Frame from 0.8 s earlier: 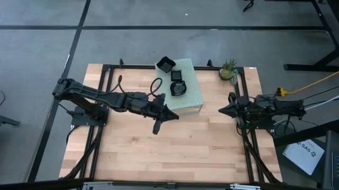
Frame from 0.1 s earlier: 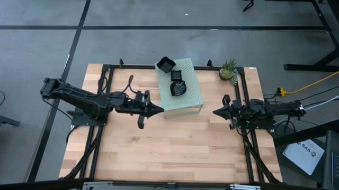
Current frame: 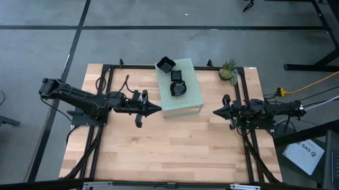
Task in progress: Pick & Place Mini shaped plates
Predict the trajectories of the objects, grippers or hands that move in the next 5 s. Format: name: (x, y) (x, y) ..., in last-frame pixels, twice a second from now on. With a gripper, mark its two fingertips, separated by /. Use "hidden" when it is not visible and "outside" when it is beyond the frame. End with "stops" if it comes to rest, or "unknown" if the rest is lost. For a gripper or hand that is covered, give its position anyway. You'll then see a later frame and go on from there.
robot's left gripper: (162, 108)/(162, 109) (150, 112)/(150, 112) (138, 112)/(138, 112) (133, 108)/(133, 108) stops

